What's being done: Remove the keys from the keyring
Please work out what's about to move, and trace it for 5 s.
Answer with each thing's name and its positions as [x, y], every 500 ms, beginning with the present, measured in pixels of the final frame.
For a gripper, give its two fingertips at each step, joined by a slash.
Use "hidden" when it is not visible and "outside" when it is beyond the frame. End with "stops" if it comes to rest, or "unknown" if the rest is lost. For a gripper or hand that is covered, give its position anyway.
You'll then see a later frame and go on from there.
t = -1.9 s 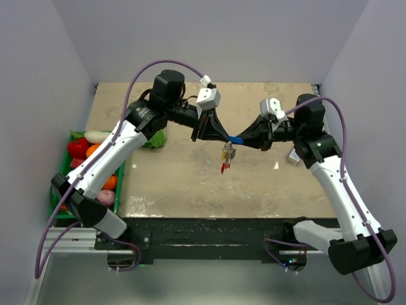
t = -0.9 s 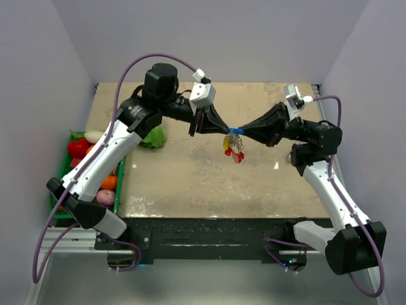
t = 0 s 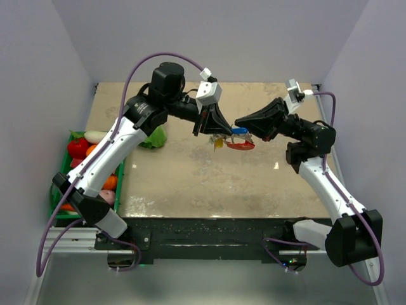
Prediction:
red and silver keyring with colorful keys: [232, 140] [231, 144] [233, 151] [238, 153] [238, 152] [235, 153] [232, 150] [232, 150] [224, 151] [223, 164] [222, 163]
robot's left gripper: [233, 133]/[233, 133] [233, 134]/[233, 134] [234, 138]/[234, 138] [237, 135]/[237, 135] [236, 133]/[236, 133] [235, 132]/[235, 132] [234, 131]/[234, 131] [231, 129]/[231, 129] [226, 137]/[226, 137] [224, 147]/[224, 147] [224, 151]/[224, 151]
robot's right gripper: [235, 121]/[235, 121] [230, 123]/[230, 123] [227, 128]/[227, 128] [236, 136]/[236, 133] [242, 141]/[242, 136] [243, 150]/[243, 144] [235, 162]/[233, 156] [239, 157]/[237, 150] [246, 133]/[247, 122] [234, 115]/[235, 105] [220, 133]/[218, 125]

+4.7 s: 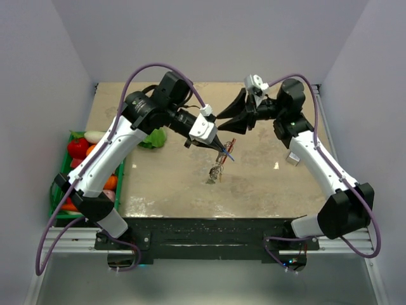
robot's right gripper: [219, 126]/[217, 116] [226, 143]/[223, 134] [226, 146]/[223, 137] [234, 133]/[232, 124] [230, 130]/[228, 120] [220, 143]/[217, 134] [225, 150]/[221, 141] [223, 156]/[219, 146] [221, 152]/[216, 142] [222, 156]/[220, 151] [222, 160]/[217, 150]

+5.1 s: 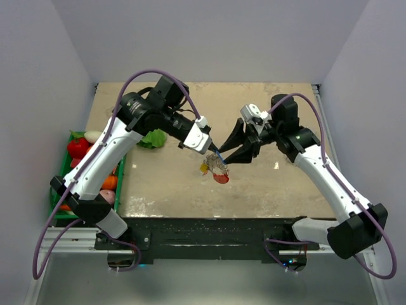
red and silver keyring with colorful keys: [216, 167] [219, 164] [222, 167] [220, 162] [220, 158] [221, 154] [225, 151] [230, 151] [233, 152] [233, 154] [233, 156]
robot's left gripper: [217, 150]/[217, 150] [217, 150]/[217, 150] [217, 149]/[217, 149] [217, 149]/[217, 149] [217, 146]/[217, 146] [222, 145]/[222, 145] [231, 138]/[227, 149] [210, 118]/[210, 130] [219, 137]/[217, 148] [226, 147]/[223, 156] [227, 150]/[226, 154]
robot's right gripper: [222, 162]/[217, 152] [225, 164]/[220, 151] [222, 158]/[219, 148] [219, 146]/[219, 145] [220, 138]/[220, 137] [219, 135]/[219, 135] [223, 129]/[223, 129] [231, 136]/[231, 135] [235, 140]/[235, 139] [236, 142]/[236, 141] [237, 143]/[237, 142]

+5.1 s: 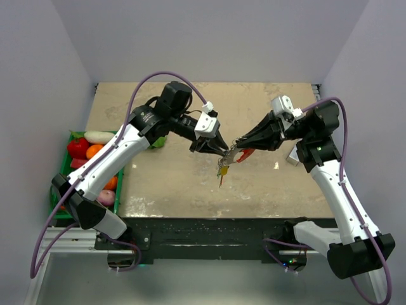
red and silver keyring with colorful keys: [233, 156] [231, 154] [225, 151] [222, 152] [224, 156] [224, 159] [220, 161] [220, 159] [221, 156] [223, 158] [226, 151]
robot's left gripper: [228, 149]/[226, 154] [228, 146]/[228, 146] [223, 133]/[223, 133] [220, 133]/[220, 133] [221, 140]/[221, 140] [221, 140]/[221, 140] [221, 139]/[221, 139] [221, 137]/[221, 137] [221, 136]/[221, 136] [221, 136]/[221, 136] [221, 133]/[221, 133]
robot's right gripper: [237, 143]/[237, 142] [238, 142]/[237, 141] [240, 134]/[240, 132] [244, 150]/[244, 137] [238, 144]/[237, 132] [227, 143]/[227, 134] [227, 143]/[226, 135] [227, 146]/[226, 138] [224, 142]/[224, 142] [226, 141]/[226, 141] [229, 137]/[229, 137]

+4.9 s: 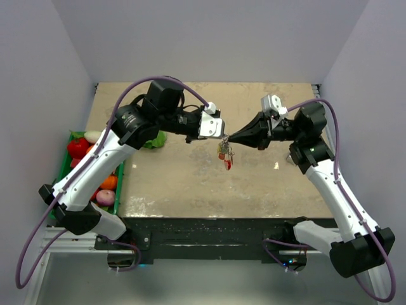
red and silver keyring with colorful keys: [226, 151] [226, 149] [228, 149] [228, 147] [226, 147] [225, 145] [225, 142] [228, 136] [226, 127] [225, 124] [224, 118]
robot's left gripper: [221, 133]/[221, 133] [219, 131]/[219, 131] [219, 129]/[219, 129] [221, 126]/[221, 126] [227, 128]/[227, 128] [226, 125]/[226, 125] [231, 119]/[231, 119] [230, 108]/[230, 108] [225, 101]/[225, 101] [224, 99]/[224, 99] [223, 96]/[223, 96]
robot's right gripper: [229, 137]/[229, 137] [231, 135]/[231, 135] [233, 133]/[233, 133] [232, 132]/[232, 132] [227, 131]/[227, 131] [225, 130]/[225, 130] [228, 134]/[230, 123] [240, 126]/[244, 110] [237, 153]/[236, 135] [232, 160]/[229, 144] [226, 136]/[228, 125]

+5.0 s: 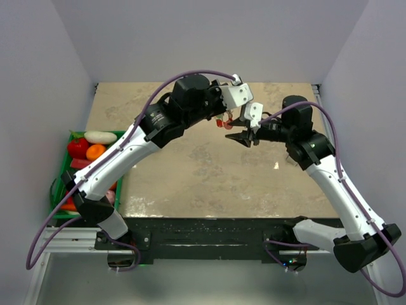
red and silver keyring with colorful keys: [224, 117] [221, 118] [220, 130] [223, 133] [224, 131] [223, 130] [220, 130] [220, 128] [215, 124] [213, 118] [212, 118]
robot's left gripper: [223, 95]/[223, 95] [220, 94]/[220, 94] [221, 107]/[221, 107] [221, 111]/[221, 111] [221, 111]/[221, 111] [218, 109]/[218, 109] [218, 108]/[218, 108] [216, 107]/[216, 107] [215, 104]/[215, 104] [211, 94]/[211, 94] [214, 95]/[214, 95]
robot's right gripper: [226, 135]/[228, 124] [230, 124]/[234, 114] [228, 110]/[233, 100] [227, 108]/[233, 98] [229, 108]/[235, 97] [232, 108]/[238, 98] [232, 111]/[237, 100] [230, 122]/[233, 108] [216, 140]/[216, 130] [211, 122]/[214, 112] [218, 112]/[223, 102]

